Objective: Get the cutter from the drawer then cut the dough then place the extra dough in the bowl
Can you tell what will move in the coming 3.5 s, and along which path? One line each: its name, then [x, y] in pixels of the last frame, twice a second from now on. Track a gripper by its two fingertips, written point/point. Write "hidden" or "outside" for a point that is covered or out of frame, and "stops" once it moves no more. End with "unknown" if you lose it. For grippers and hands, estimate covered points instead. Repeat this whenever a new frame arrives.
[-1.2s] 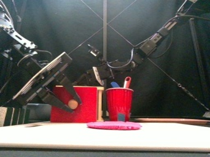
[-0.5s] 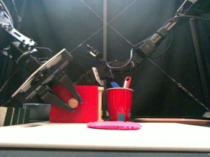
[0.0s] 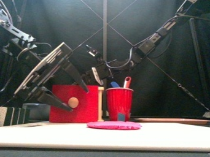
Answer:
robot's left gripper: [63, 105]/[81, 85] [42, 76]/[58, 51] [49, 58]/[50, 38] [54, 54]/[56, 41] [54, 44]/[54, 32] [54, 41]/[52, 29] [53, 42]/[52, 30] [53, 43]/[52, 31]
robot's right gripper: [73, 90]/[73, 90] [71, 87]/[71, 87] [73, 58]/[73, 58] [86, 59]/[88, 66] [82, 76]/[85, 81] [79, 84]/[82, 88] [80, 93]/[82, 94] [77, 77]/[78, 79]

